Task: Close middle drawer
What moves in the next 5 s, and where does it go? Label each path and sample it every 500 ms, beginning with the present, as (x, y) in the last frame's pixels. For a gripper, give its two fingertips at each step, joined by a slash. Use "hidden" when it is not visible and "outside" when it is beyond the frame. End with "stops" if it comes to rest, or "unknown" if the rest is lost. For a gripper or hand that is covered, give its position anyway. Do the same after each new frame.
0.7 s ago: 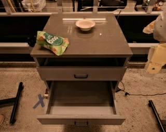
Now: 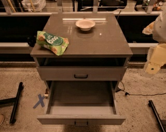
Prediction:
robot gripper: (148, 76)/(145, 68) (137, 85)/(134, 77) (126, 94)/(124, 87) (124, 96)/(122, 89) (121, 97)/(119, 89) (111, 112)/(110, 106) (108, 122)/(106, 117) (107, 129)/(106, 124) (108, 131)/(108, 127) (111, 131)/(110, 129) (112, 131)/(112, 130)

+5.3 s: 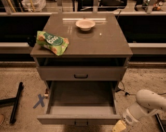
gray drawer with black handle: (81, 104) (81, 103) (81, 102) (81, 101) (81, 101) (81, 97) (81, 94) (81, 92) (82, 89) stops
robot gripper: (112, 131)/(112, 131) (112, 130)/(111, 129) (111, 129)/(111, 127) (112, 127)/(111, 124) (113, 125)/(112, 121) (112, 118)/(110, 115) (109, 110)/(108, 108) (106, 103)/(105, 100) (105, 100)/(104, 97) (104, 97)/(103, 95) (106, 97)/(105, 95)

